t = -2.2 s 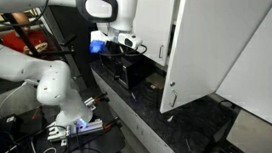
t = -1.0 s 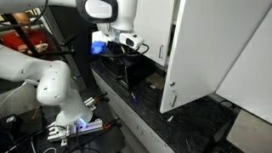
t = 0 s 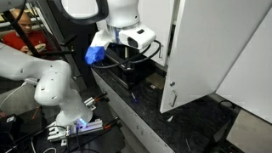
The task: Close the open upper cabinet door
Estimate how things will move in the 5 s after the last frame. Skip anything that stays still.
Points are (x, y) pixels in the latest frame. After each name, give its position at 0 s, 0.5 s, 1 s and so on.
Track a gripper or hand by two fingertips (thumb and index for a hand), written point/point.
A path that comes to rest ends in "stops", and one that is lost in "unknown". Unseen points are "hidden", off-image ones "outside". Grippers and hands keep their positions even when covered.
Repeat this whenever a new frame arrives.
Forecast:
gripper: (133, 85)/(132, 70) (145, 90)/(146, 72) (153, 93)/(156, 74) (151, 105)/(158, 82) (163, 102)/(170, 79) (176, 103)/(184, 79) (178, 95)/(188, 71) (178, 86)/(189, 64) (170, 83)/(180, 62) (165, 80)/(174, 60) (164, 74)/(171, 54)

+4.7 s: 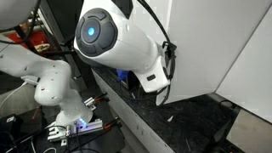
white cabinet door with metal handle: (207, 44) (205, 43) (204, 42) (204, 41) (204, 40) (205, 39) (207, 38) (208, 37) (210, 37) (211, 37) (213, 36)
human hand: outside outside outside outside outside outside outside (4, 75)/(2, 68) (3, 69)/(1, 62) (2, 63)/(1, 56) (2, 62)/(3, 55)
gripper: (164, 78)/(173, 58) (164, 72)/(170, 52) (165, 67)/(168, 48) (166, 63)/(167, 45) (166, 60)/(166, 44) (166, 60)/(164, 46) (168, 58)/(165, 44) (172, 54)/(167, 43) (174, 51)/(167, 42) (177, 48)/(169, 41) (179, 46)/(171, 40)

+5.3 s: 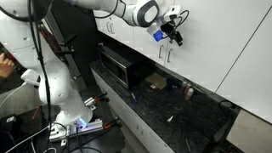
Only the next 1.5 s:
gripper: (181, 44)/(173, 39) (179, 49)/(171, 44) (169, 58)/(161, 52) (146, 67)/(138, 58)

